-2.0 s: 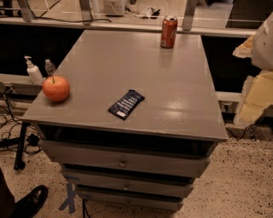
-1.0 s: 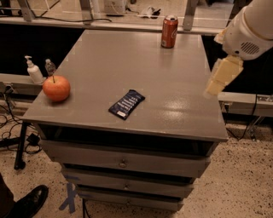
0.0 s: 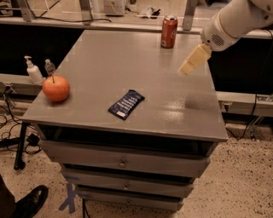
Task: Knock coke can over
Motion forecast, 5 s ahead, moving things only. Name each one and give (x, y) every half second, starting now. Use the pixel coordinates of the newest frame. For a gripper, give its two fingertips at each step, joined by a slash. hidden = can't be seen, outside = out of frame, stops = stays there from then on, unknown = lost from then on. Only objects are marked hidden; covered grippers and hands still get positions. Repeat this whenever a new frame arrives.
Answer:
red coke can: (169, 32) (169, 32) (169, 32) (169, 32) (169, 32) (169, 32) (169, 32) (167, 33) (160, 36) (153, 38) (145, 42)
robot gripper: (181, 73)/(202, 34) (167, 68)/(189, 34) (153, 62)/(177, 34) (153, 51)/(177, 29) (152, 43)/(176, 26) (152, 37)/(176, 23) (152, 32)/(175, 20) (157, 30)/(167, 23) (151, 33)/(160, 25) (145, 36)/(153, 26) (136, 41)/(144, 30)

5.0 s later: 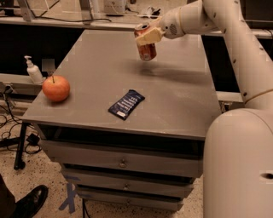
red coke can: (145, 42) (143, 47) (148, 56) (150, 60) (150, 64) (148, 68) (147, 73) (148, 77) (150, 80) (149, 77) (148, 75)
robot gripper: (136, 41)/(144, 30) (135, 49)/(140, 36) (141, 60)/(142, 46) (145, 67)/(143, 51) (144, 73)/(141, 56) (142, 80)/(137, 60) (142, 88)/(132, 61) (146, 91)/(131, 57) (146, 91)/(132, 57) (148, 90)/(134, 55) (156, 83)/(146, 46)

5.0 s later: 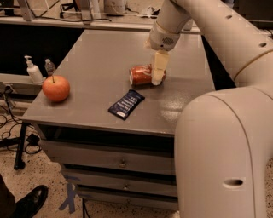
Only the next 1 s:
robot gripper: (156, 83)/(146, 46) (171, 73)/(167, 35) (184, 64)/(186, 27)

